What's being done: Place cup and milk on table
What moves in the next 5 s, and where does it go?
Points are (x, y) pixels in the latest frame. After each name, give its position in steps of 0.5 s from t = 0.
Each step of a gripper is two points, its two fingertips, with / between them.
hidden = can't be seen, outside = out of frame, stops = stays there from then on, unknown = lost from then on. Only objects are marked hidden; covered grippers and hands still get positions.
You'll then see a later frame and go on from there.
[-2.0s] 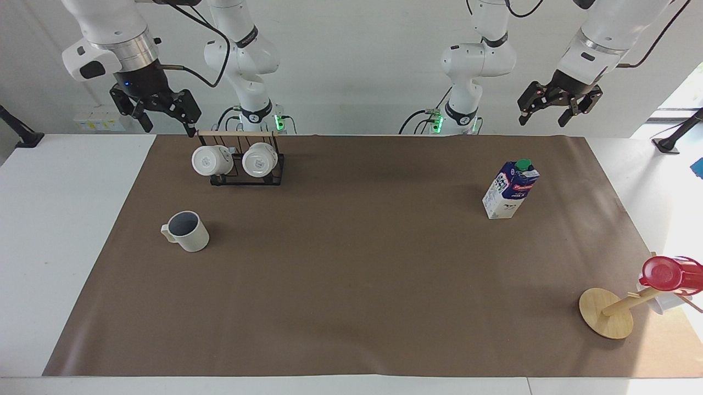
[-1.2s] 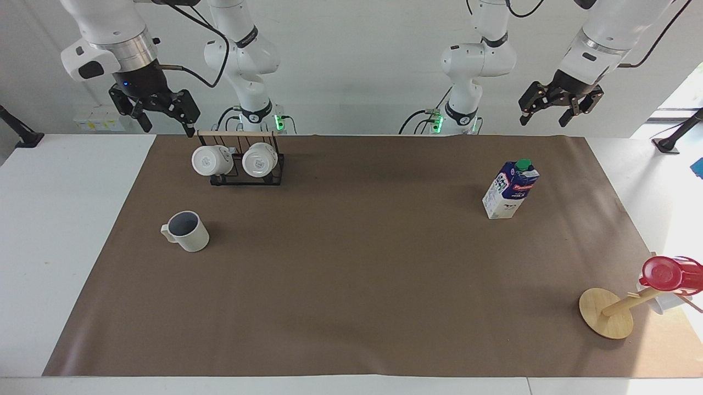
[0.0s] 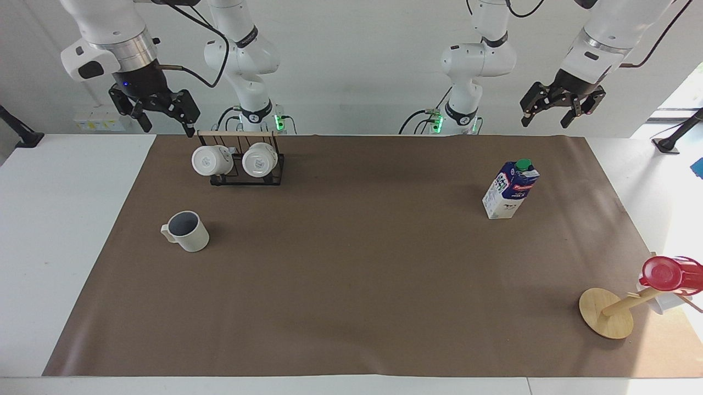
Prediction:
robot's right gripper: (150, 129)/(190, 134) (150, 129)/(190, 134) (150, 129)/(190, 134) (150, 129)/(190, 134) (150, 130)/(191, 135) (155, 157)/(195, 161) (164, 191)/(199, 195) (165, 208)/(198, 212) (174, 221)/(206, 224) (181, 229)/(210, 231) (186, 232)/(207, 234)

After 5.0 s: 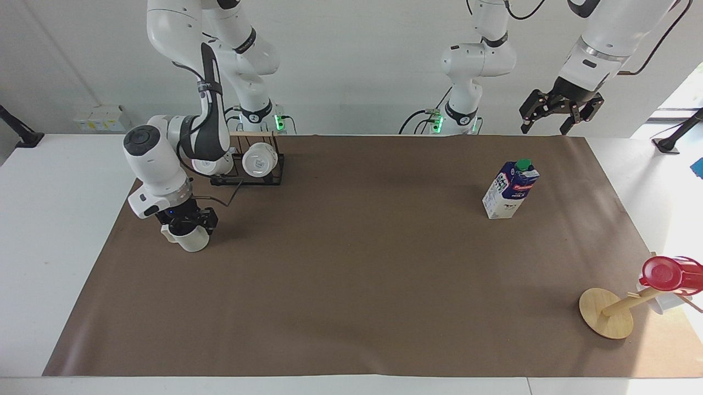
white mug with dark interior: (186, 230) (185, 230) (183, 229) (205, 227) (269, 220) (331, 211) (357, 207) (349, 203) stops
robot's left gripper: (527, 134)/(561, 134) (521, 146)/(554, 145) (518, 155)/(550, 155) (516, 161)/(549, 162) (517, 167)/(550, 170) (513, 169)/(546, 173) (510, 172)/(542, 176) (508, 176)/(539, 179) (505, 177)/(537, 181) (506, 178)/(534, 181) (509, 179)/(529, 181)
robot's right gripper: (187, 232)/(206, 234) (198, 233)/(199, 233) (211, 229)/(213, 229) (259, 225)/(261, 225) (317, 210)/(319, 210) (367, 210)/(368, 210) (373, 210)/(374, 210) (364, 206)/(365, 206) (351, 203)/(375, 208) (308, 190)/(340, 198) (227, 179)/(263, 188)

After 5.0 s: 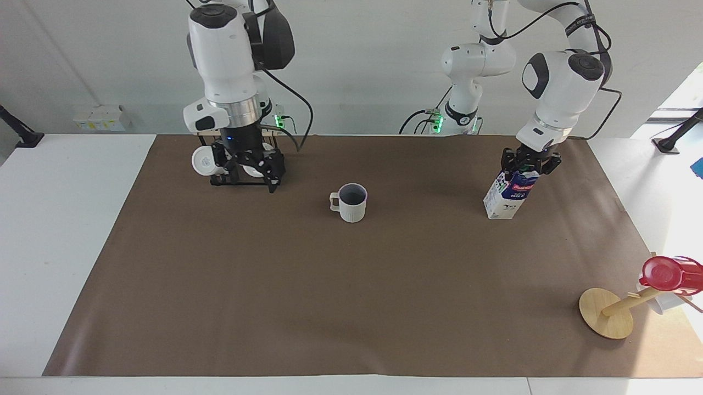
blue and white milk carton: (511, 190) (514, 190) (496, 186) (457, 184) (416, 188) (406, 190) stops
robot's left gripper: (509, 179)/(529, 181) (515, 178)/(528, 178) (481, 172)/(494, 172) (429, 165)/(442, 164) (411, 177)/(424, 176) (402, 180)/(415, 179) (398, 181)/(417, 180) (398, 182)/(418, 181) (393, 178)/(424, 177) (401, 164)/(432, 161) (448, 155)/(482, 154)
robot's right gripper: (223, 178)/(259, 186) (184, 154)/(222, 162) (173, 145)/(212, 152) (167, 143)/(205, 150) stops

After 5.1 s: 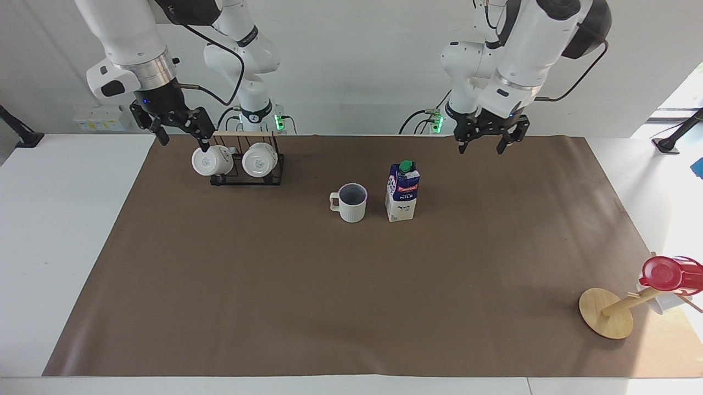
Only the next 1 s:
robot's left gripper: (462, 151)/(497, 151) (517, 138)/(555, 139) (539, 133)/(577, 134)

